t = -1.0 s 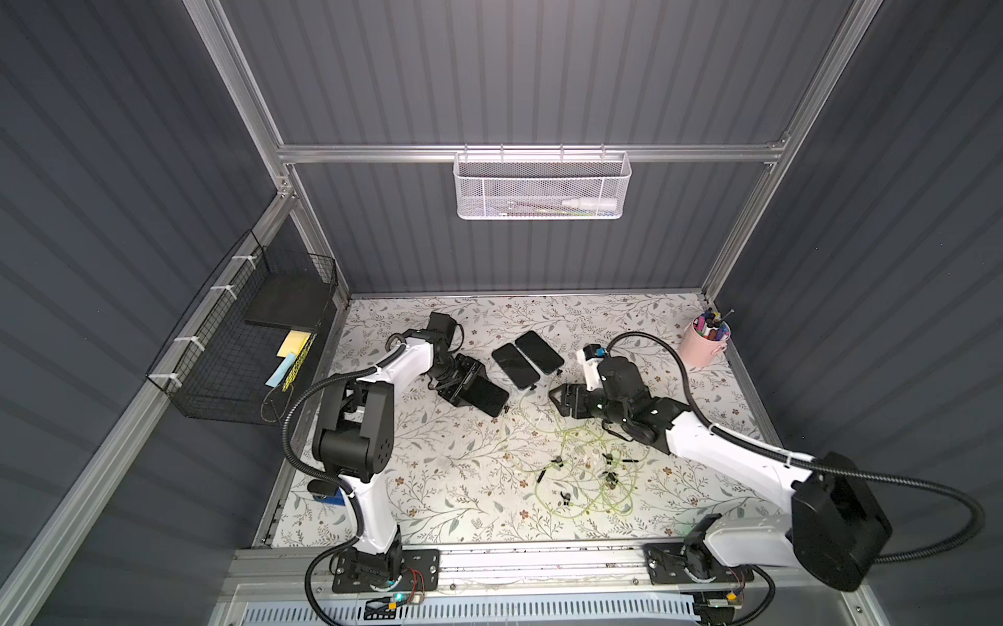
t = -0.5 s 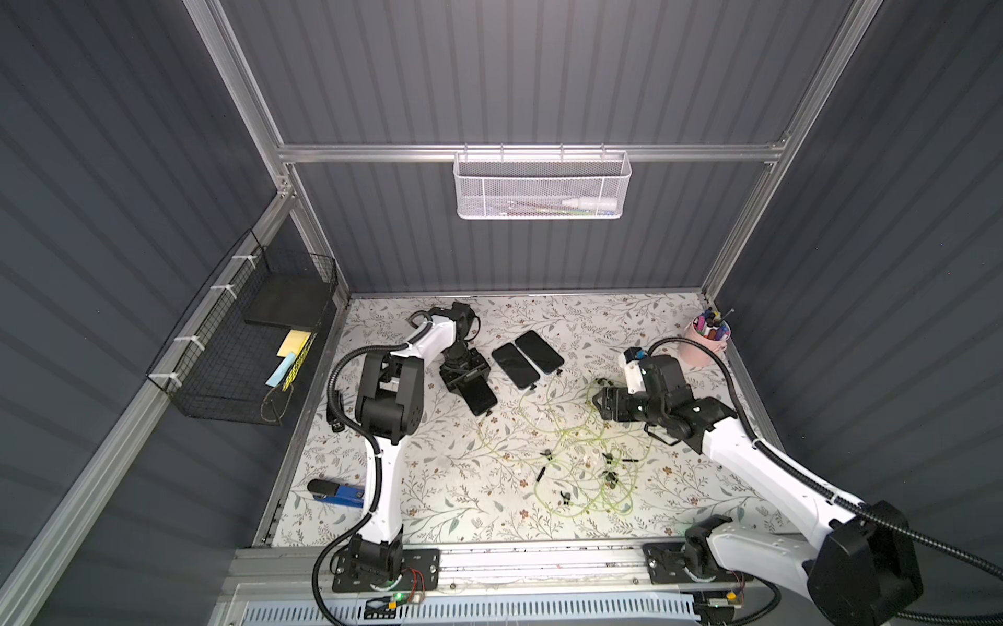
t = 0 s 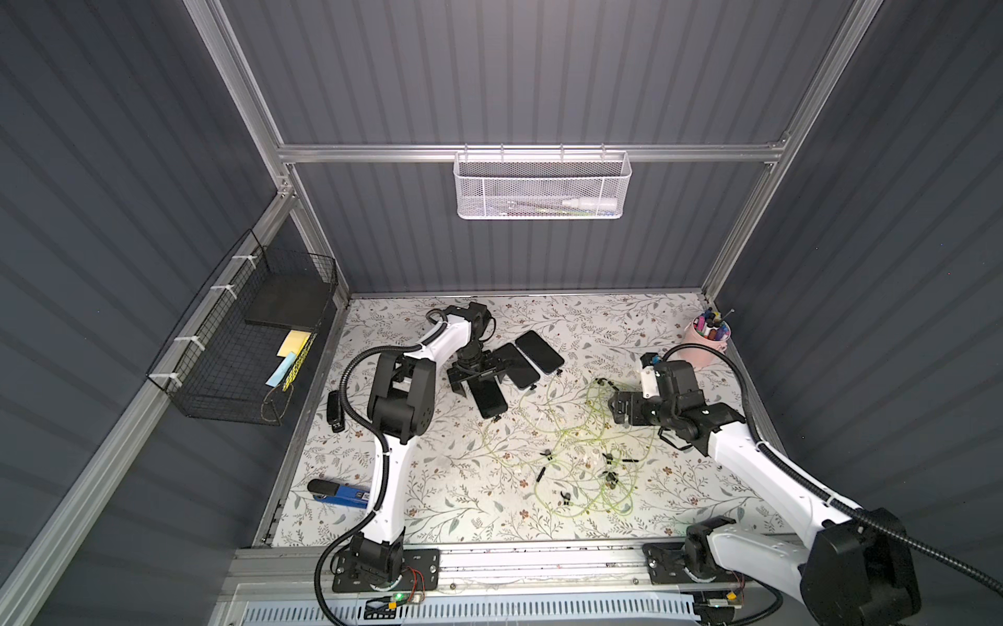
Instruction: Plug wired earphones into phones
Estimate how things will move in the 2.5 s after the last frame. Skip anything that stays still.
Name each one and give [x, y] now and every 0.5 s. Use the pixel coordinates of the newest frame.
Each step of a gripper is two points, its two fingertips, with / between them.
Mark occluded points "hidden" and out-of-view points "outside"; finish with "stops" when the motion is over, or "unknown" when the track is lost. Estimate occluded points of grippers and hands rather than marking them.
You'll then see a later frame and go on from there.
robot's left gripper: [466, 395]/[498, 383] [401, 375]/[438, 364] [385, 381]/[422, 376] [375, 384]/[411, 377] stops
robot's right gripper: [610, 401]/[645, 400] [636, 404]/[673, 405] [644, 372]/[682, 374] stops

